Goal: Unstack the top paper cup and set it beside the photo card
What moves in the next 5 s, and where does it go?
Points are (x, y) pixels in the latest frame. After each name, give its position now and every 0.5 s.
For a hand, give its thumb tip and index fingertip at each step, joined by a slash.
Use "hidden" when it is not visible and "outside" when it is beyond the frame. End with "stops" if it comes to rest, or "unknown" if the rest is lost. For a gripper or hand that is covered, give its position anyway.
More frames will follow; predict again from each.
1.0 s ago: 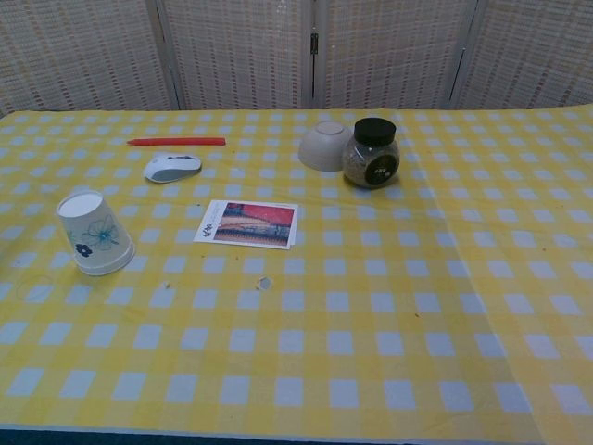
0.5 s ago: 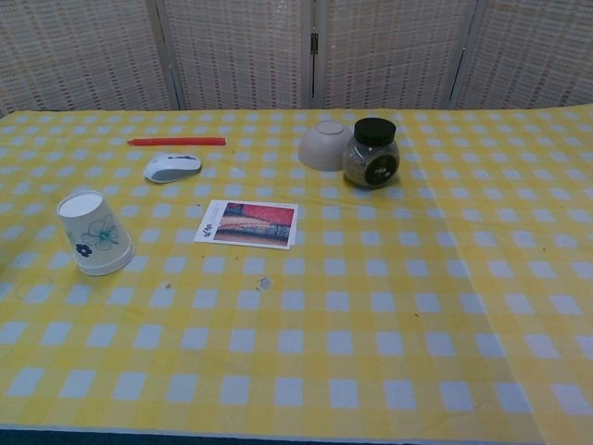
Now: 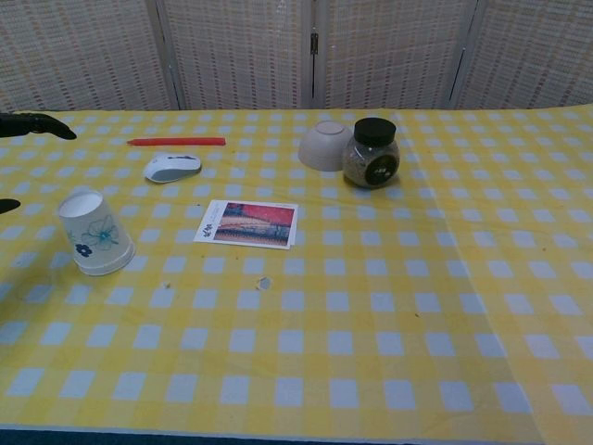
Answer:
white paper cup with teal and navy flowers: (95, 232) (95, 232) (95, 232) (96, 231) (95, 227) (84, 212) (75, 168) (108, 135) (175, 185) (175, 217) (164, 225)
silver and black robot hand: (19, 203)/(74, 137) (57, 232)/(113, 179) (65, 227)/(113, 190) (71, 222)/(112, 192) (71, 217)/(107, 193) (60, 202)/(96, 176) (47, 158)/(85, 131) (77, 123)/(116, 94) (153, 176)/(190, 150) (159, 209)/(193, 187) (149, 218)/(181, 196)

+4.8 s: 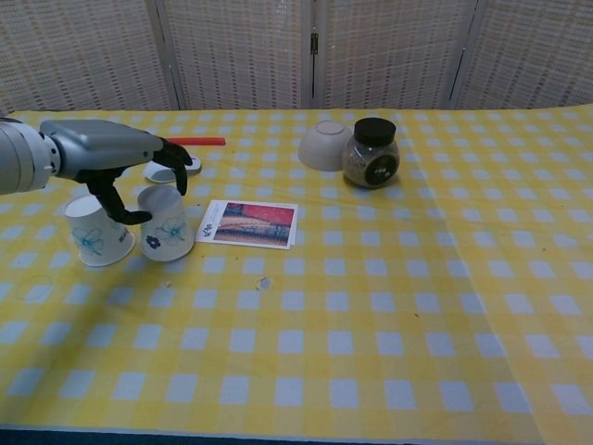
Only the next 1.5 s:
silver and black robot hand: (151, 216)/(183, 194) (145, 222)/(178, 200) (147, 218)/(200, 166) (106, 122)/(136, 54)

